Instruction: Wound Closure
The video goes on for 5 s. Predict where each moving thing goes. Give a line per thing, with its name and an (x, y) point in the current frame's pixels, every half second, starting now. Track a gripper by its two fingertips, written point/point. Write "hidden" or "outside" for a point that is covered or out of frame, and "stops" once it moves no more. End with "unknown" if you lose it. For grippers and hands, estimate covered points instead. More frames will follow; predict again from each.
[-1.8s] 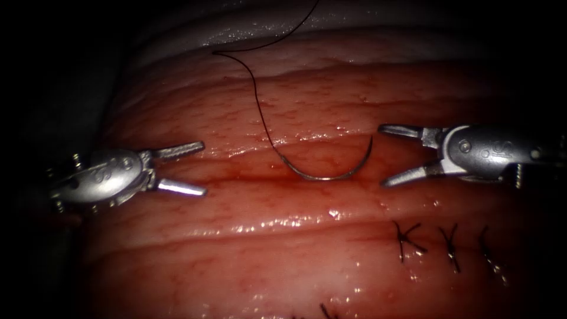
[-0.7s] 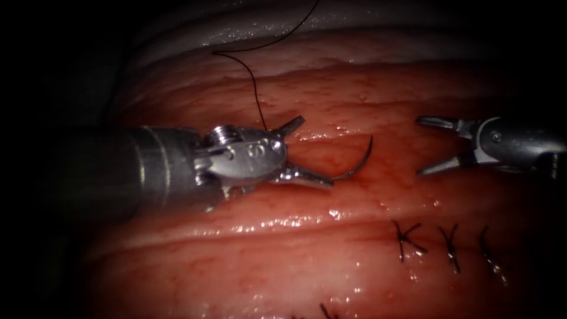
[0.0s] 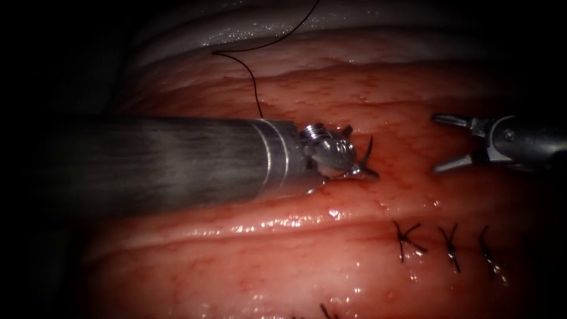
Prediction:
curved suture needle: (330, 168) (334, 158) (330, 149) (295, 148) (260, 146) (250, 144) (248, 153) (247, 157) (245, 160) stops
black suture thread: (257, 64) (275, 49) (288, 37) (284, 37) (281, 37) (271, 36) (275, 40) (277, 42) (276, 44) (272, 45) (266, 44)
left gripper: (352, 128)/(378, 177) (361, 144)/(374, 169) (361, 158)/(363, 164) (325, 166)/(325, 175) (290, 175)/(288, 187) (276, 175)/(272, 188) (271, 187)/(267, 202) (271, 193)/(267, 208) stops
right gripper: (431, 118)/(433, 170) (428, 117)/(429, 169) (419, 115)/(420, 165) (386, 102)/(388, 147) (354, 90)/(356, 129) (320, 98)/(331, 131) (275, 102)/(289, 128) (252, 113)/(266, 135) (233, 124)/(248, 144) (217, 132)/(232, 150) (218, 133)/(234, 151)

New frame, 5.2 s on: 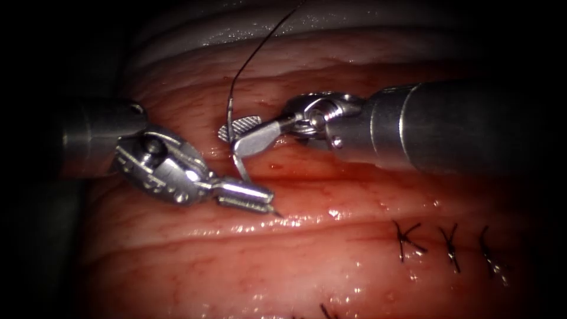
curved suture needle: (243, 161) (243, 162) (243, 165) (246, 163) (245, 150) (232, 135) (238, 136) (240, 131) (238, 132) (231, 137) (220, 132)
black suture thread: (264, 43) (263, 45) (268, 46) (277, 46) (283, 43) (287, 50) (305, 91) (314, 107) (310, 122) (300, 142) (290, 142)
left gripper: (272, 196)/(269, 210) (273, 198)/(269, 212) (272, 199)/(269, 214) (271, 190)/(264, 223) (257, 168)/(247, 226) (219, 174)/(218, 195) (213, 188)/(214, 197) (235, 188)/(236, 197) (244, 206)/(245, 214) (243, 220)/(244, 227) (239, 222)/(240, 229)
right gripper: (219, 133)/(234, 152) (215, 136)/(230, 154) (212, 146)/(223, 160) (218, 154)/(222, 159) (220, 136)/(223, 141) (211, 114)/(213, 121) (217, 105)/(216, 113) (222, 93)/(221, 102) (220, 92)/(219, 103) (213, 101)/(211, 115) (200, 95)/(198, 110)

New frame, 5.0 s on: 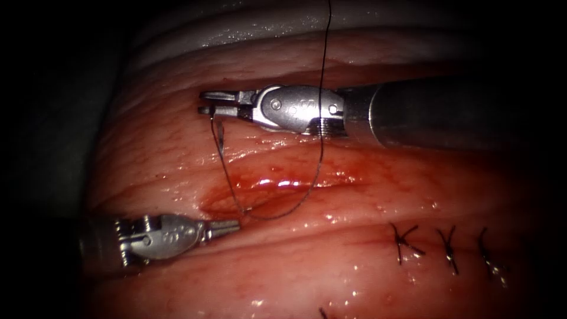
curved suture needle: (219, 132) (224, 132) (225, 153) (226, 166) (228, 176) (230, 183) (231, 189) (232, 191) (231, 186) (231, 182) (229, 176)
black suture thread: (289, 142) (289, 145) (284, 162) (291, 168) (299, 171) (303, 174) (304, 176) (305, 176) (306, 173) (308, 170) (307, 151)
left gripper: (239, 222)/(240, 229) (236, 222)/(237, 230) (227, 219)/(228, 227) (223, 219)/(224, 227) (220, 219)/(221, 228) (219, 219)/(219, 228) (218, 219)/(219, 228) (218, 219)/(219, 228) (219, 220)/(220, 229) stops
right gripper: (199, 95)/(198, 110) (204, 94)/(202, 109) (202, 119)/(201, 133) (204, 133)/(202, 147) (207, 144)/(204, 158) (209, 154)/(207, 168) (211, 164)/(210, 178) (212, 167)/(212, 182) (212, 161)/(211, 176) (212, 156)/(211, 169) (212, 147)/(210, 159)

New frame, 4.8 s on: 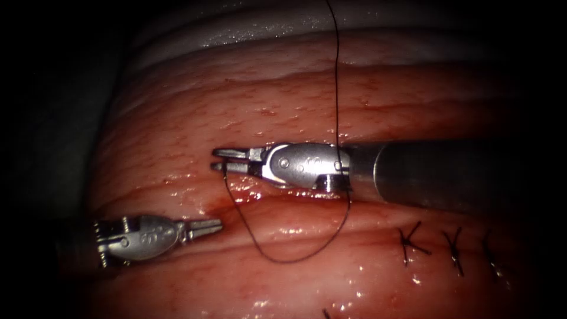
curved suture needle: (230, 179) (228, 171) (226, 166) (225, 174) (224, 179) (222, 174) (226, 167) (228, 171) (230, 178) stops
black suture thread: (309, 168) (305, 125) (299, 81) (298, 69) (307, 102) (294, 92) (265, 39) (262, 31) (267, 38) (271, 43) (274, 43)
left gripper: (221, 222)/(221, 230) (227, 223)/(228, 231) (232, 224)/(233, 232) (229, 224)/(230, 233) (228, 223)/(229, 232) (228, 223)/(229, 232) (228, 223)/(229, 232) (230, 219)/(232, 229) (233, 213)/(235, 226) (238, 206)/(241, 223) (249, 195)/(254, 223)
right gripper: (213, 152)/(211, 166) (211, 138)/(209, 148) (209, 131)/(207, 138) (208, 145)/(203, 157) (210, 136)/(202, 161) (205, 116)/(203, 143) (206, 120)/(205, 131) (218, 119)/(215, 130) (231, 115)/(226, 133) (242, 114)/(236, 136) (245, 119)/(239, 141)

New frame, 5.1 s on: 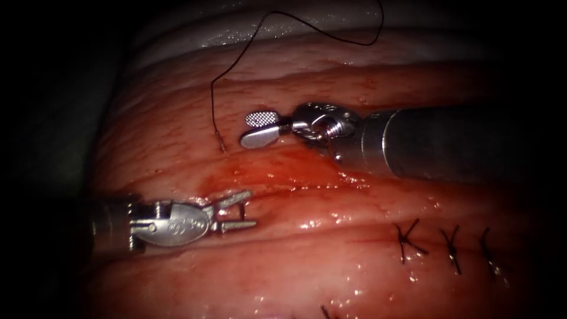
curved suture needle: (232, 182) (229, 188) (222, 189) (213, 131) (213, 110) (227, 134) (243, 142) (256, 149) (259, 156) (263, 156) (263, 159)
black suture thread: (275, 43) (279, 45) (250, 58) (230, 76) (220, 85) (222, 84) (224, 91) (226, 96) stops
left gripper: (251, 193)/(256, 223) (246, 198)/(247, 212) (235, 203)/(232, 217) (224, 141)/(224, 158) (226, 125)/(228, 144) (245, 162)/(247, 179) (261, 171)/(263, 187) (274, 178)/(276, 197) (268, 165)/(276, 215) (251, 172)/(262, 224) (226, 191)/(228, 206)
right gripper: (245, 120)/(240, 142) (249, 122)/(245, 144) (256, 129)/(252, 151) (262, 141)/(259, 159) (270, 139)/(268, 154) (271, 126)/(270, 140) (257, 134)/(256, 144) (245, 142)/(244, 148) (241, 150)/(240, 155) (241, 148)/(240, 152) (240, 142)/(239, 147)

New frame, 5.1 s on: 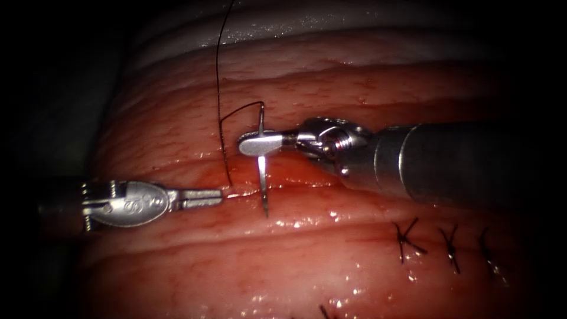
curved suture needle: (263, 160) (254, 174) (244, 173) (233, 173) (226, 177) (225, 187) (226, 192) (223, 186) (227, 185) stops
left gripper: (221, 193)/(221, 202) (229, 196)/(229, 203) (227, 194)/(223, 208) (224, 192)/(217, 212) (222, 191)/(213, 215) (214, 189)/(208, 221) (192, 187)/(195, 237) (198, 236)/(203, 261) (214, 247)/(218, 271) (219, 253)/(222, 276) (221, 255)/(224, 278)
right gripper: (239, 141)/(238, 147) (229, 150)/(230, 159) (222, 143)/(222, 153) (215, 136)/(214, 148) (210, 137)/(208, 150) (209, 148)/(206, 162) (207, 158)/(205, 171) (208, 147)/(205, 159) (210, 151)/(206, 162) stops

